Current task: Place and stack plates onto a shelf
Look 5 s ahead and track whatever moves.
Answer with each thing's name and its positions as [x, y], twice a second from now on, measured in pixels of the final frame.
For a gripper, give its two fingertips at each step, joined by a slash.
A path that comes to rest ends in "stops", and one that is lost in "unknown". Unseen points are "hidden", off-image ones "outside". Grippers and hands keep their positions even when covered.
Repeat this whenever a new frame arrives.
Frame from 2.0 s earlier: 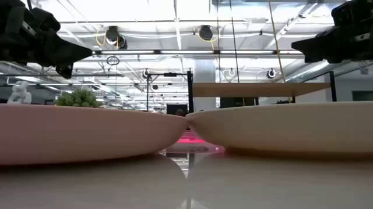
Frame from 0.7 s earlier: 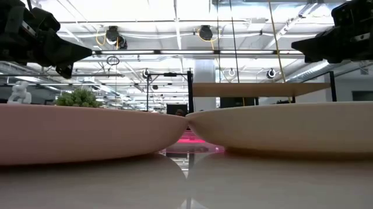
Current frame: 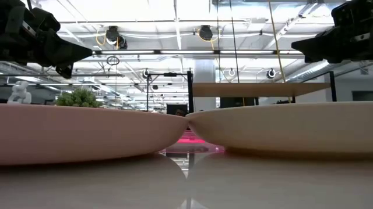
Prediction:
robot's left gripper: [92, 53]/[92, 53] [92, 53]/[92, 53] [92, 53]/[92, 53] [92, 53]/[92, 53] [92, 53]/[92, 53] [92, 53]/[92, 53] [92, 53]/[92, 53] [92, 24]/[92, 24] outside [132, 30]/[132, 30] [134, 32]/[134, 32]
robot's right gripper: [294, 45]/[294, 45] [294, 45]/[294, 45] [294, 45]/[294, 45] [292, 33]/[292, 33] outside outside outside [258, 9]/[258, 9] [265, 36]/[265, 36] [273, 57]/[273, 57] [280, 60]/[280, 60]

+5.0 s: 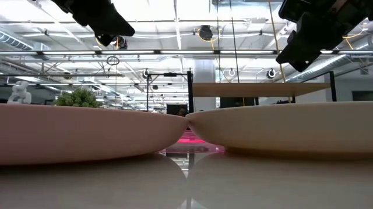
beige plate: [296, 127] [296, 127] [296, 127] [296, 127] [296, 127] [295, 120] [295, 109] [278, 74] [259, 42] [246, 51] [242, 42]
robot's left gripper: [134, 32]/[134, 32] [155, 13]/[155, 13] [159, 17]/[159, 17] [161, 19]/[161, 19] [162, 21]/[162, 21] [163, 23]/[163, 23] [163, 23]/[163, 23] [168, 32]/[168, 32] [171, 38]/[171, 38] [167, 41]/[167, 41] [167, 44]/[167, 44]
robot's right gripper: [280, 60]/[280, 60] [322, 38]/[322, 38] outside outside outside outside outside outside [306, 36]/[306, 36] [271, 50]/[271, 50] [262, 31]/[262, 31]

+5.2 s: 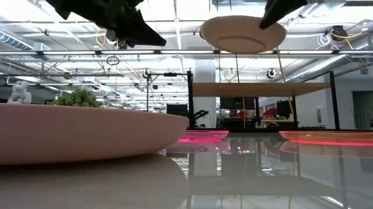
beige plate: [243, 34] [242, 52] [252, 59] [262, 65] [272, 72] [274, 75] [276, 77] stops
robot's right gripper: [260, 30]/[260, 30] [255, 50]/[255, 50] [257, 60]/[257, 60] [262, 65]/[262, 65] [270, 69]/[270, 69] [272, 79]/[272, 79] [273, 80]/[273, 80] [275, 80]/[275, 80] [276, 73]/[277, 72] [277, 74]/[278, 73] [282, 79]/[282, 78]

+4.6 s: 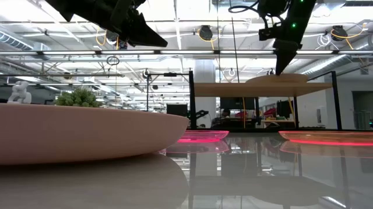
robot's left gripper: [168, 45]/[168, 45] [167, 45]/[167, 45] [167, 45]/[167, 45] [166, 48]/[166, 48] [156, 64]/[153, 64] [150, 110]/[144, 114] [160, 123]/[154, 128] [152, 129]/[145, 134] [159, 134]/[151, 140] [156, 136]/[151, 140] [155, 137]/[155, 138]
robot's right gripper: [278, 75]/[278, 74] [282, 79]/[282, 78] [282, 77]/[283, 76] [278, 58]/[280, 57] [277, 37]/[276, 40] [279, 27]/[272, 33] [280, 26]/[273, 31] stops

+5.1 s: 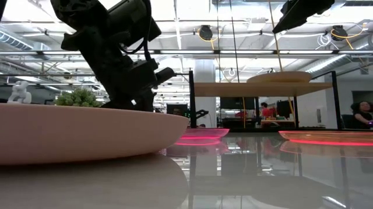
translucent pink plate: [194, 134] [218, 95] [239, 56] [241, 38] [232, 36] [227, 50] [223, 70] [220, 76] [221, 76] [222, 79] [223, 80]
robot's left gripper: [157, 136]/[157, 136] [184, 102]/[184, 102] [209, 61]/[209, 61] [218, 48]/[218, 48] [220, 40]/[220, 40] [219, 57]/[219, 58] [218, 69]/[218, 70] [217, 75]/[217, 76] [217, 76]/[217, 77] [216, 76]/[216, 78] [219, 71]/[219, 76]
robot's right gripper: [282, 25]/[274, 32] [289, 25]/[280, 32] [300, 0]/[295, 5] outside stops

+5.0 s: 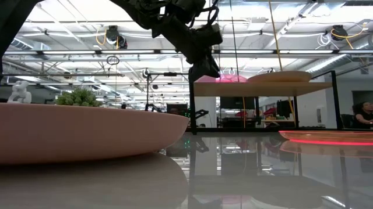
robot's left gripper: [219, 71]/[219, 76] [216, 70]/[217, 76] [210, 49]/[212, 53] [188, 38]/[189, 35] [162, 60]/[157, 57] [162, 60]/[156, 56] [165, 55]/[160, 50] [169, 57]/[165, 53] [172, 60]/[169, 57] [172, 61]/[170, 57] [180, 53]/[178, 49]
robot's right gripper: outside outside outside [313, 7]/[313, 7] [319, 14]/[319, 14] outside outside outside outside outside outside

